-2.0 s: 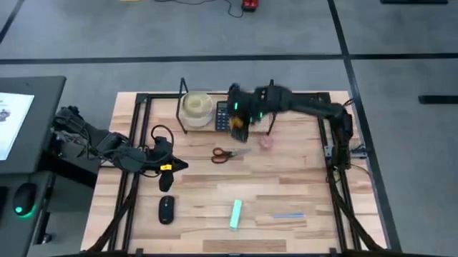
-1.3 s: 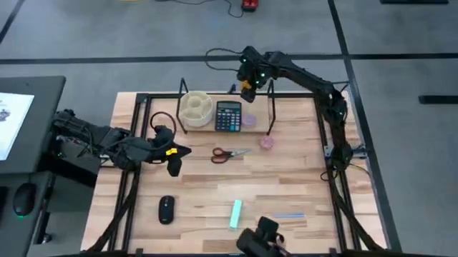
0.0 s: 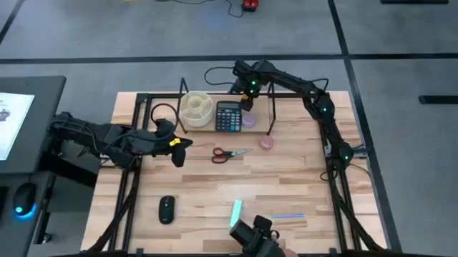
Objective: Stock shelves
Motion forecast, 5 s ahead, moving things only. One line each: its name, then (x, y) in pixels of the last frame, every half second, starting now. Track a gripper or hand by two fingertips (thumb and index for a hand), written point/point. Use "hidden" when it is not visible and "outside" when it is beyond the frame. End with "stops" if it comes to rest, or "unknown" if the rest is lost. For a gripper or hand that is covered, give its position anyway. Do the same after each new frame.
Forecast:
left gripper: (192, 143)/(192, 141) (192, 143)/(192, 141) (192, 143)/(192, 141) (193, 143)/(192, 141) (193, 145)/(192, 143) (193, 146)/(192, 144) (193, 151)/(192, 149) (193, 156)/(192, 153) stops
right gripper: (244, 103)/(244, 93) (244, 103)/(244, 93) (243, 106)/(243, 96) (244, 108)/(243, 97) (247, 115)/(246, 102) (249, 121)/(248, 107) (254, 141)/(252, 126) (258, 156)/(257, 141) (261, 151)/(260, 137) (265, 146)/(263, 133) (265, 147)/(264, 136)

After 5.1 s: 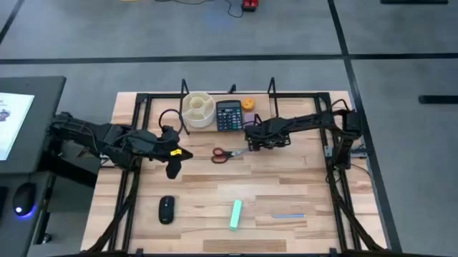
pink round jar: hidden hidden hidden hidden (249, 131) (259, 97) (258, 101) stops
right gripper: (266, 147)/(264, 136) (265, 146)/(263, 136) (264, 147)/(263, 137) (260, 149)/(258, 139) (249, 136)/(247, 126) (258, 102)/(256, 92) (258, 106)/(256, 96) stops
human hand: outside outside outside outside outside outside (282, 256)/(288, 243) (280, 256)/(285, 238) (281, 256)/(286, 235) (281, 255)/(286, 233) (282, 255)/(287, 231)

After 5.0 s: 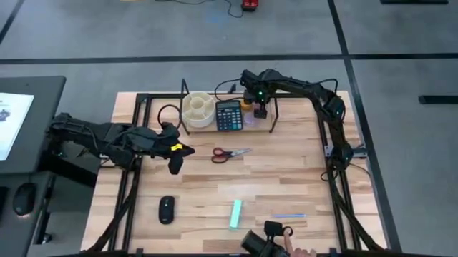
mint green stapler: (235, 215) (235, 215) (235, 215) (235, 215) (235, 215) (235, 215) (235, 215) hidden (234, 212) (232, 206) (229, 200)
left gripper: (195, 152)/(194, 150) (195, 156)/(194, 154) (195, 160)/(194, 158) (195, 164)/(194, 161) (203, 190)/(204, 186) (226, 223)/(230, 211) (240, 219)/(234, 210) (241, 216)/(229, 213) (239, 212)/(230, 211) (236, 206)/(227, 205) (233, 200)/(225, 199)
right gripper: (258, 110)/(258, 99) (253, 124)/(253, 112) (247, 138)/(248, 125) (241, 151)/(243, 138) (255, 152)/(254, 139) (276, 166)/(273, 151) (281, 168)/(280, 152) (284, 168)/(283, 152) (285, 167)/(284, 150) (288, 163)/(288, 143) (291, 159)/(293, 137)

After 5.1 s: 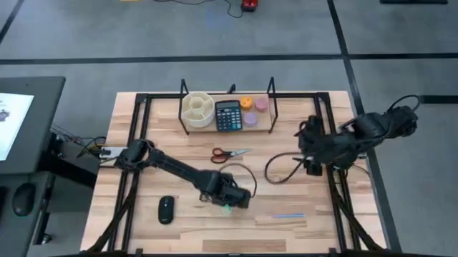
mint green stapler: (228, 199) (214, 181) (199, 163) (194, 152) (194, 146) (194, 146) hidden (194, 145) hidden hidden (195, 143)
left gripper: (233, 199)/(224, 198) (218, 181)/(209, 180) (204, 163)/(195, 163) (198, 151)/(189, 151) (198, 145)/(190, 145) (199, 145)/(189, 146) (201, 146)/(187, 146) (201, 148)/(187, 148) (200, 147)/(188, 147) (201, 147)/(187, 147) (193, 179)/(179, 175)
right gripper: (292, 158)/(293, 136) (296, 153)/(299, 131) (301, 147)/(304, 126) (301, 145)/(305, 124) (298, 144)/(303, 124) (298, 144)/(303, 124) (299, 146)/(303, 124) (299, 147)/(303, 125) stops

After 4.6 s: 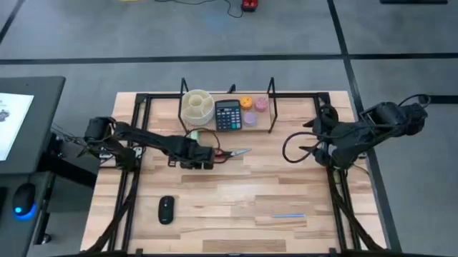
black wireless mouse: (166, 210) (166, 210) (166, 210) (166, 210) (166, 210) (181, 189) (195, 168) (210, 146) stops
left gripper: (201, 149)/(186, 149) (191, 187)/(177, 181) (181, 204)/(163, 200) (177, 211)/(157, 208) (174, 211)/(158, 208) (188, 189)/(173, 188) (203, 167)/(187, 167) (217, 146)/(202, 146) stops
right gripper: (299, 147)/(303, 125) (296, 150)/(300, 128) (295, 153)/(298, 131) stops

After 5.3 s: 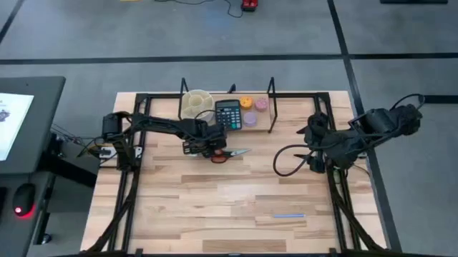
left gripper: (215, 146)/(200, 146) (214, 146)/(200, 146) (214, 146)/(198, 146) (215, 146)/(198, 146) (215, 147)/(198, 147) (214, 145)/(197, 145) (214, 145)/(197, 145) (232, 158)/(219, 151) (253, 190)/(248, 176) (272, 211)/(271, 196) (281, 222)/(281, 207)
right gripper: (293, 155)/(296, 132) (293, 155)/(296, 132) (293, 155)/(296, 132) (293, 155)/(296, 133) (293, 156)/(295, 133) (293, 156)/(295, 133) (293, 156)/(295, 133) (297, 168)/(299, 145) (306, 184)/(308, 163) (302, 188)/(305, 170) (297, 185)/(302, 168)

